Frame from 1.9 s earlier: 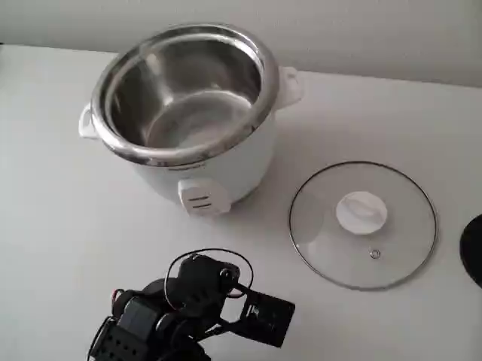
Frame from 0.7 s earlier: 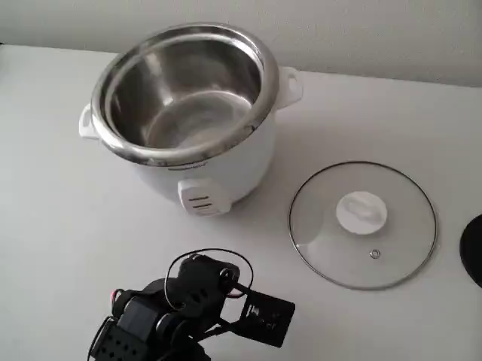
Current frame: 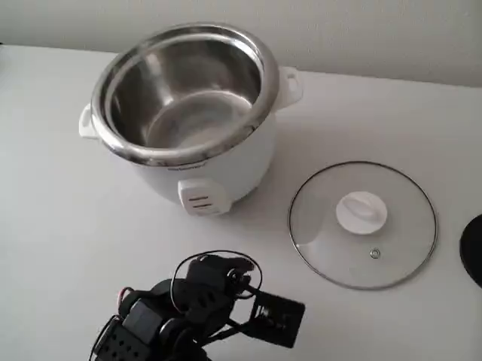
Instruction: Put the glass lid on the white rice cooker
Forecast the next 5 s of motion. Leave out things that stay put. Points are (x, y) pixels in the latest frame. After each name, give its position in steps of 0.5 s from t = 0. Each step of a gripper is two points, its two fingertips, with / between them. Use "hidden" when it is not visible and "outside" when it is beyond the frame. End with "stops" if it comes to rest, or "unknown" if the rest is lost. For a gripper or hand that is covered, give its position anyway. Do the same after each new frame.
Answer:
glass lid with white handle: (362, 224) (362, 224) (362, 224) (362, 224) (369, 222) (388, 189) (326, 132) (239, 103) (164, 95) (168, 79) (175, 81)
gripper: (251, 278)/(254, 271) (292, 241)/(291, 205) (341, 208)/(349, 173) (367, 204)/(377, 171) (379, 193)/(380, 192) (399, 145)/(399, 145) (353, 46)/(353, 46) (143, 15)/(143, 15) (120, 37)/(120, 37) (147, 14)/(147, 14) (169, 16)/(169, 16)

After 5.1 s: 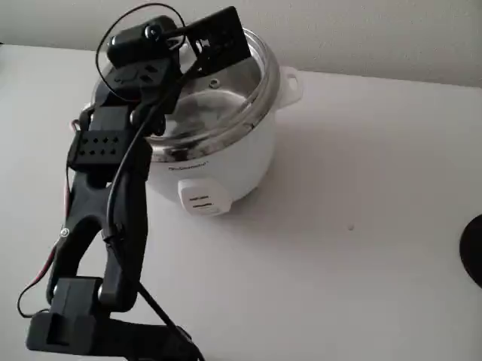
glass lid with white handle: (175, 83) (185, 80) (185, 79) (178, 78) (178, 80) (182, 89) stops
gripper: (170, 19)/(170, 19) (181, 17)/(181, 17) (181, 20)/(181, 20) (171, 25)/(171, 25) (168, 27)/(168, 27) (166, 40)/(166, 40) (165, 69)/(157, 23) (212, 118)/(211, 93) (237, 222)/(237, 222) (213, 276)/(213, 275) (217, 275)/(217, 275)

